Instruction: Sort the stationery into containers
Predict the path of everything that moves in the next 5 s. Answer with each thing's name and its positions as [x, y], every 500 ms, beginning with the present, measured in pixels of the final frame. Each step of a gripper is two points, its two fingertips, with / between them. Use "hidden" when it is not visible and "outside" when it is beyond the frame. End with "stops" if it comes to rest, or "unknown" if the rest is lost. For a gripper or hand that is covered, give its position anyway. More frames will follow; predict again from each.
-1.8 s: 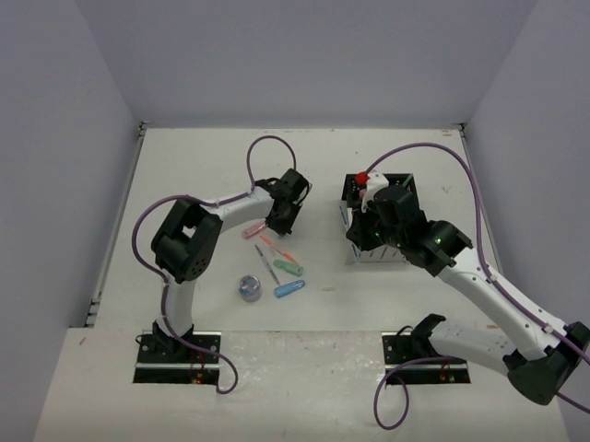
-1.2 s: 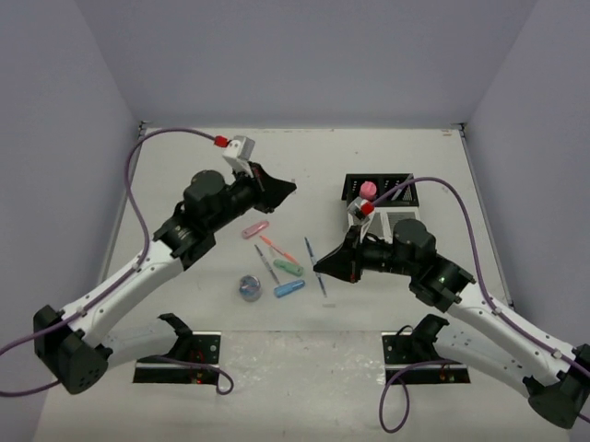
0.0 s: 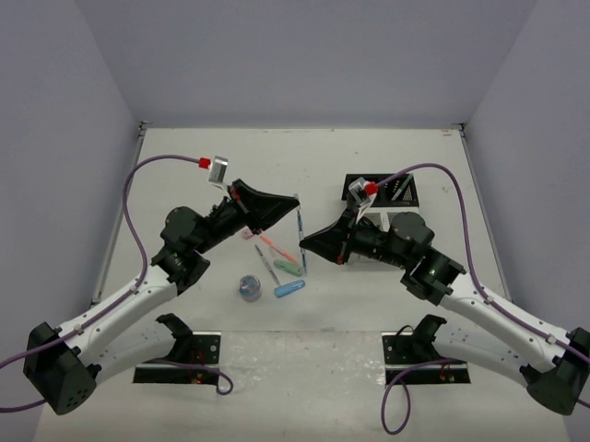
blue pen: [301, 242] [302, 236] [301, 226] [299, 219] [298, 219] [297, 220] [296, 219] [296, 218] [294, 214] [295, 222] [301, 231]
clear cap of blue pen: [297, 200] [299, 201] [299, 195] [295, 190] [293, 190] [292, 191] [292, 191] [291, 190] [288, 186] hidden hidden
robot's left gripper: [297, 199]/[297, 200] [299, 202]/[300, 202] [300, 197]/[300, 197] [302, 205]/[303, 206] [301, 207]/[302, 208] [289, 175]/[298, 186] [294, 174]/[299, 179] [299, 182]/[299, 182] [295, 177]/[295, 178] [304, 183]/[304, 183] [304, 200]/[304, 200]
robot's right gripper: [301, 241]/[302, 240] [302, 238]/[303, 237] [301, 225]/[302, 224] [299, 219]/[300, 218] [282, 229]/[283, 229] [280, 232]/[281, 231] [279, 230]/[280, 229] [280, 226]/[281, 225] [279, 220]/[280, 219] [278, 216]/[279, 215] [282, 232]/[282, 230]

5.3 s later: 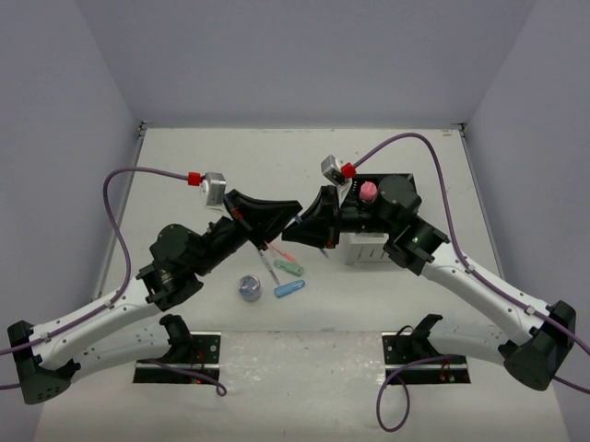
blue pen: [309, 233] [312, 229] [316, 232] [318, 234] [320, 235] [320, 239] [348, 201] [405, 182] [402, 184] [401, 186] hidden
clear cap of blue pen: hidden hidden hidden hidden hidden hidden [351, 177] hidden hidden [407, 175] hidden
robot's left gripper: [300, 204]/[300, 205] [301, 199]/[302, 199] [307, 198]/[307, 199] [319, 208]/[319, 208] [326, 214]/[327, 215] [327, 219]/[327, 220] [240, 165]/[280, 173] [216, 212]/[253, 222] [211, 222]/[247, 232] [208, 225]/[246, 229] [191, 227]/[230, 223]
robot's right gripper: [283, 233]/[283, 231] [284, 245]/[285, 231] [292, 248]/[294, 234] [295, 249]/[300, 228] [303, 247]/[307, 231] [307, 239]/[308, 237] [341, 188]/[343, 188] [416, 155]/[417, 156] [402, 165]/[421, 171] [382, 154]/[416, 163] [298, 219]/[314, 212]

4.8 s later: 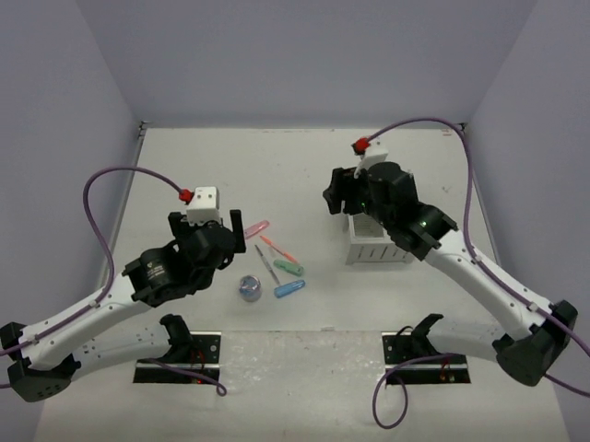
orange pen: [278, 250] [278, 250] [278, 250] [278, 248] [280, 245] [296, 229] [329, 205] [371, 208] [371, 212] [371, 213] [361, 214]
robot's left gripper: [198, 227]/[236, 225] [184, 227]/[223, 224] [193, 232]/[231, 234] [197, 232]/[235, 236] [198, 233]/[236, 237] [200, 233]/[238, 236] [234, 226]/[270, 221] [274, 235]/[287, 232] [270, 245]/[279, 242] [271, 251]/[278, 249] [274, 249]/[274, 249]
robot's right gripper: [324, 193]/[348, 187] [278, 232]/[289, 224] [276, 245]/[284, 238] [278, 251]/[285, 246] [280, 245]/[284, 242] [291, 244]/[292, 243] [330, 192]/[332, 191] [370, 202]/[372, 201] [369, 209]/[371, 208] [369, 209]/[371, 208] [364, 211]/[366, 211]

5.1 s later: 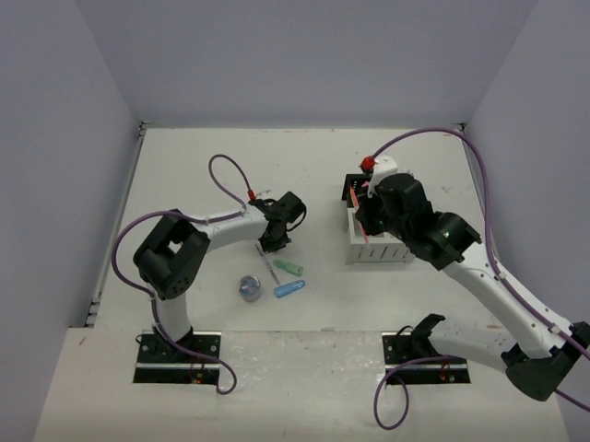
orange pen: [359, 215] [303, 269] [295, 258] [294, 258] [292, 261] [291, 258] [289, 259] [289, 259] [289, 255] [289, 249] [287, 241]
clear cap of orange pen: [273, 252] [276, 198] [283, 216] [285, 218] [284, 216] [284, 219] [280, 215] [280, 214] [280, 215] [280, 216] [278, 210]
robot's left gripper: [273, 249]/[274, 248] [278, 199]/[278, 199] [282, 217]/[282, 217] [284, 218]/[284, 219] [283, 216]/[283, 216] [284, 220]/[284, 220] [280, 217]/[280, 217] stops
robot's right gripper: [358, 214]/[360, 213] [302, 267]/[303, 266] [294, 255]/[294, 254] [292, 256]/[293, 255] [291, 260]/[291, 259] [290, 256]/[290, 255] [287, 256]/[288, 255] [287, 257]/[288, 256] [288, 254]/[288, 253] [288, 249]/[288, 248] [287, 239]/[288, 238]

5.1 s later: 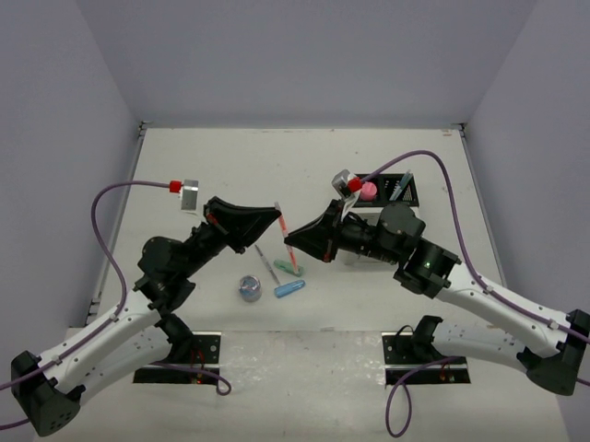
orange pen: [287, 239] [280, 233] [279, 234] [278, 233] [279, 233] [275, 224] [272, 219] [274, 229] [282, 236] [287, 239] [291, 234]
robot's left gripper: [280, 211]/[280, 211] [283, 214]/[284, 215] [283, 218]/[284, 219] [272, 196]/[282, 210] [283, 195]/[285, 197] [278, 192]/[279, 193] [277, 184]/[277, 184] [276, 199]/[277, 199] [285, 210]/[286, 211] [287, 212]/[288, 213] [291, 207]/[291, 208]
robot's right gripper: [286, 236]/[287, 235] [280, 232]/[281, 230] [264, 243]/[267, 238] [263, 243]/[264, 241] [264, 243]/[265, 241] [262, 233]/[263, 231] [257, 221]/[258, 219] [256, 235]/[257, 233] [262, 242]/[261, 233] [270, 252]/[270, 239] [277, 253]/[277, 251]

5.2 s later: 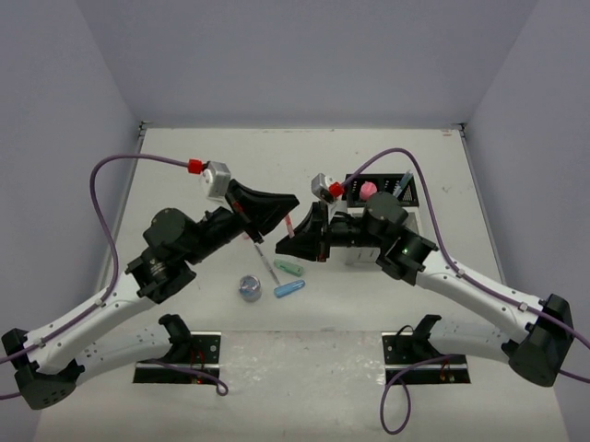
orange pen: [292, 233] [296, 232] [317, 221] [363, 192] [406, 166] [405, 178] [404, 187] hidden hidden [407, 185] [407, 185]
clear cap of orange pen: hidden hidden hidden hidden [418, 145] hidden hidden hidden hidden hidden [417, 170]
robot's left gripper: [299, 200]/[300, 201] [298, 197]/[299, 197] [295, 195]/[296, 196] [249, 163]/[285, 172] [211, 210]/[249, 218] [209, 229]/[244, 240] [208, 228]/[244, 237] [188, 230]/[224, 222] [235, 245]/[260, 234] [257, 261]/[269, 257] [261, 268]/[269, 265]
robot's right gripper: [276, 246]/[276, 244] [275, 233]/[276, 232] [274, 227]/[274, 225] [301, 200]/[302, 199] [410, 151]/[413, 152] [408, 157]/[415, 160] [398, 145]/[431, 156] [350, 183]/[380, 180] [357, 212]/[389, 210] stops

